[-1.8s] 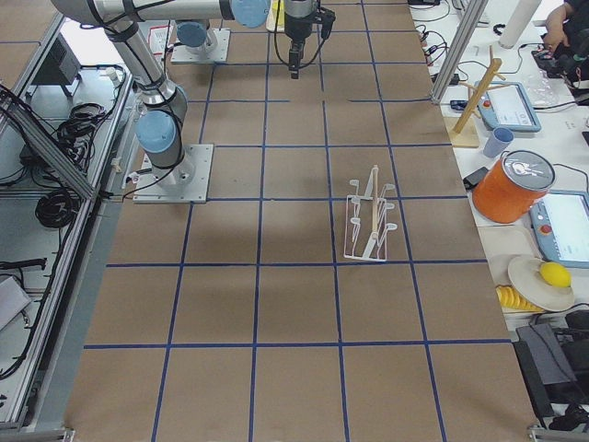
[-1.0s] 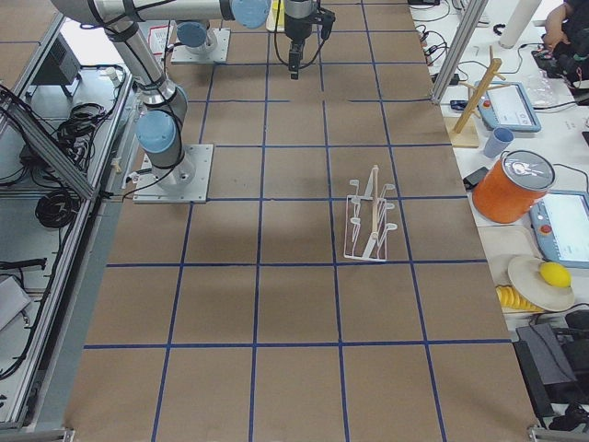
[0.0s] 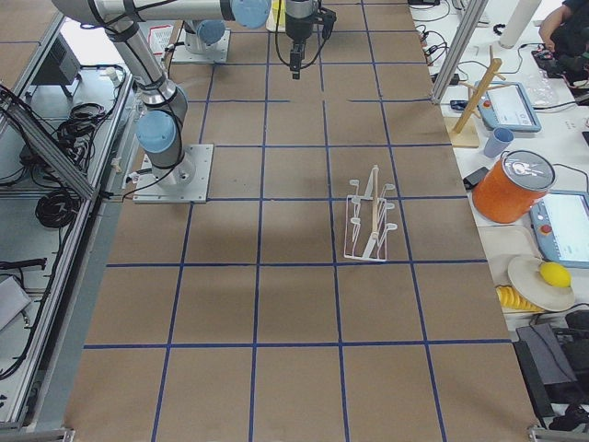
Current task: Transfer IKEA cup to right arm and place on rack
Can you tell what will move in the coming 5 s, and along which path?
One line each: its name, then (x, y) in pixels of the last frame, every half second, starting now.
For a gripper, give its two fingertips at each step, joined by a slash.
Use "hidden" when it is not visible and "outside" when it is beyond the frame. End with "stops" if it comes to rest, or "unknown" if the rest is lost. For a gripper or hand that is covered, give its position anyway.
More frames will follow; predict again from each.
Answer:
robot's left gripper: outside outside outside outside/(305, 1) outside/(304, 5) (306, 4)/(306, 4) outside outside outside outside outside
robot's right gripper: (301, 60)/(296, 78) (302, 57)/(297, 76) (303, 51)/(298, 72) (310, 35)/(300, 58) (314, 21)/(301, 45) (319, 10)/(303, 34) (331, 2)/(311, 22) outside/(305, 7) outside/(292, 2) outside outside

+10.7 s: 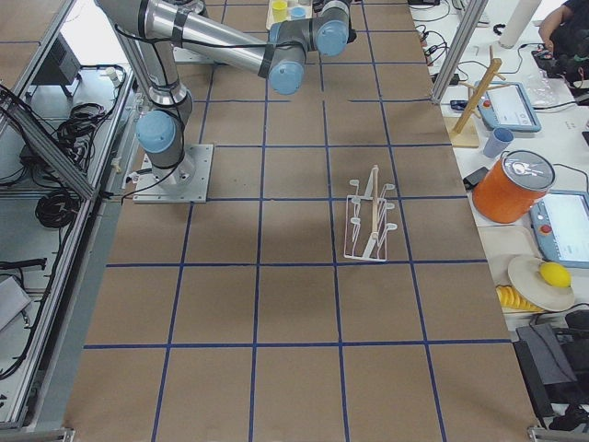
light blue cup: hidden hidden hidden hidden (340, 100) (355, 112) (374, 127) (391, 142) (394, 159) (397, 176) (396, 182)
robot's left gripper: outside outside (302, 4)/outside outside outside outside outside outside stops
robot's right gripper: outside (363, 4)/(344, 11) (369, 11)/(352, 24) (347, 50)/(337, 67) (343, 81)/(337, 96) (353, 100)/(350, 115) (374, 104)/(372, 119) (394, 129)/(395, 146) (401, 155)/(400, 172) (400, 163)/(399, 180) (398, 167)/(397, 183)

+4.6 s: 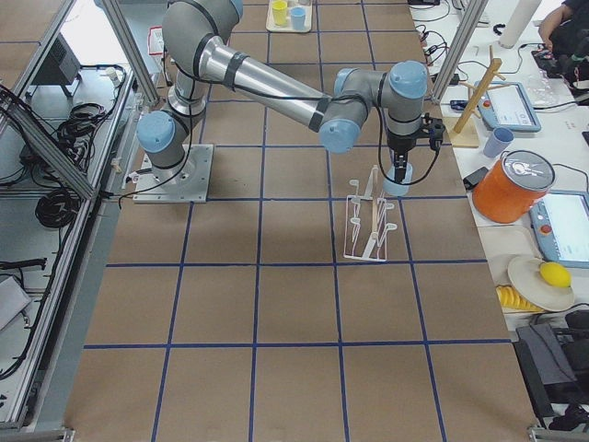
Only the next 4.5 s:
light blue cup: (398, 180) (395, 183) (392, 187) (389, 192) stops
robot's right gripper: (399, 164)/(399, 180) (397, 167)/(396, 184) (394, 171)/(393, 188) (393, 168)/(392, 191) (387, 151)/(384, 175) (366, 101)/(364, 124) (336, 73)/(331, 94) (309, 61)/(304, 80) (298, 60)/(294, 79) (299, 59)/(295, 78)

